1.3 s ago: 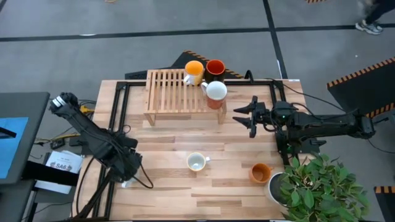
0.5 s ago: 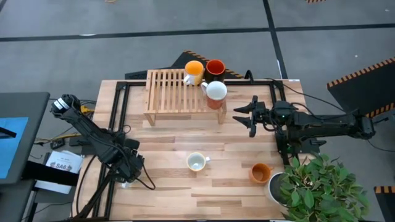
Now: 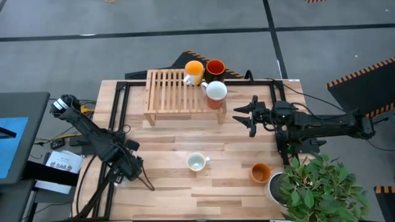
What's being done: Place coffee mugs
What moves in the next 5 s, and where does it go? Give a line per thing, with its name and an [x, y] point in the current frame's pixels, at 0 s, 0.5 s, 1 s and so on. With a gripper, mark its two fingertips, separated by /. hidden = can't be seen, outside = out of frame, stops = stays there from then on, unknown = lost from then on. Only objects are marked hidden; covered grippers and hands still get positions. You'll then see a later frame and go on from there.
light blue mug: [123, 172] [146, 146] [169, 121] [187, 99] [189, 97] [190, 96] [191, 95] stops
robot's left gripper: [130, 164]/[130, 164] [154, 127]/[154, 128] [177, 90]/[177, 90] [185, 88]/[185, 88] [187, 87]/[187, 87] [191, 83]/[191, 86] [193, 77]/[193, 83] [188, 66]/[189, 75] [176, 80]/[176, 88] [168, 115]/[167, 123] [158, 122]/[158, 130]

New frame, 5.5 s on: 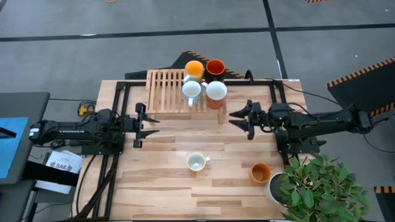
pale pink mug with white inside: [197, 162] [197, 162] [197, 162] [197, 162] [196, 162] [194, 162] [184, 160] [175, 159] stops
robot's left gripper: [160, 122]/[159, 130] [159, 122]/[159, 130] [160, 123]/[159, 130] [160, 123]/[159, 130] [160, 123]/[159, 130] [160, 122]/[160, 129] [160, 122]/[160, 129] [160, 122]/[160, 129] [165, 130]/[164, 136] [170, 138]/[169, 144] [171, 145]/[171, 151]
robot's right gripper: [229, 121]/[229, 115] [212, 141]/[213, 135] [201, 158]/[202, 151] [213, 162]/[214, 156] [215, 162]/[215, 162] [206, 164]/[206, 164] [195, 163]/[195, 163] [183, 160]/[183, 160] [199, 154]/[199, 154] [219, 141]/[219, 141] [227, 137]/[227, 137]

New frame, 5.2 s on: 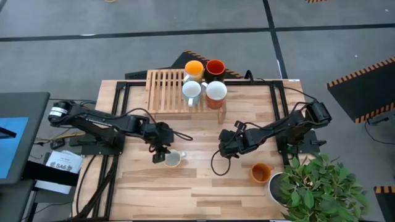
pale pink mug with white inside: [173, 158] [170, 158] [162, 150] [161, 101] [169, 74] [172, 73] stops
robot's left gripper: [172, 147]/[171, 153] [170, 151]/[170, 157] [163, 147]/[163, 147] [158, 87]/[158, 87] [168, 65]/[168, 65] [170, 65]/[170, 66] [168, 64]/[168, 64] [168, 65]/[169, 65] [168, 64]/[169, 65] [170, 60]/[171, 62] [167, 54]/[171, 58]

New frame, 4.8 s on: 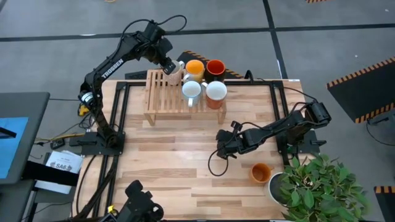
orange mug: [260, 174] [260, 174] [260, 174] [260, 174] [260, 174] [260, 174] [260, 174] [258, 172] [254, 169] [249, 166] [229, 160]
robot's left gripper: [168, 60]/[172, 63] [168, 48]/[172, 52] [173, 83]/[173, 89] [160, 115]/[159, 122] [156, 118]/[155, 125] stops
robot's right gripper: [221, 137]/[221, 137] [221, 138]/[221, 137] [221, 141]/[221, 140] [213, 137]/[214, 136] [213, 148]/[214, 147] [246, 160]/[247, 159] [253, 163]/[253, 162] [258, 170]/[258, 170] [256, 170]/[257, 170] [245, 164]/[245, 164] [222, 160]/[222, 159]

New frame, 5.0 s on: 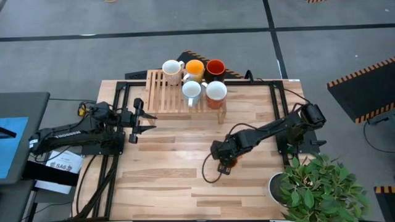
orange mug: [229, 160] [208, 155] [194, 152] [191, 152] [191, 152] [191, 152] [191, 152] [188, 153] [177, 149] [166, 123] [163, 95]
robot's left gripper: [157, 118]/[156, 126] [157, 118]/[156, 126] [157, 118]/[156, 125] [157, 118]/[156, 125] [165, 126]/[163, 133] [179, 135]/[179, 141] [186, 142]/[186, 147] [187, 145]/[187, 150] [181, 146]/[181, 147] [163, 108]/[163, 109] [160, 83]/[160, 83]
robot's right gripper: [222, 160]/[222, 159] [202, 154]/[202, 154] [184, 154]/[184, 153] [200, 154]/[200, 153] [222, 137]/[222, 136] [224, 114]/[225, 113] stops

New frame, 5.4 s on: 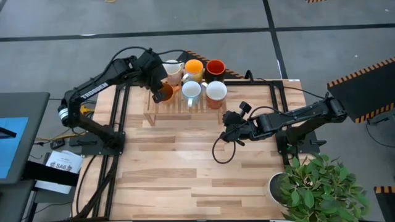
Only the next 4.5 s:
robot's left gripper: [163, 85]/[163, 85] [163, 89]/[163, 90] [165, 86]/[166, 88] [164, 74]/[166, 79] [159, 82]/[160, 88] [160, 117]/[159, 123] [158, 135]/[158, 136] [155, 135]/[155, 135] [154, 139]/[154, 139] [154, 140]/[154, 140]
robot's right gripper: [224, 115]/[224, 115] [224, 115]/[224, 115] [224, 115]/[224, 115] [224, 115]/[224, 115] [224, 115]/[224, 115] [223, 115]/[223, 115] [223, 115]/[223, 115] [223, 123]/[223, 123] [232, 129]/[233, 129] [229, 130]/[229, 129]

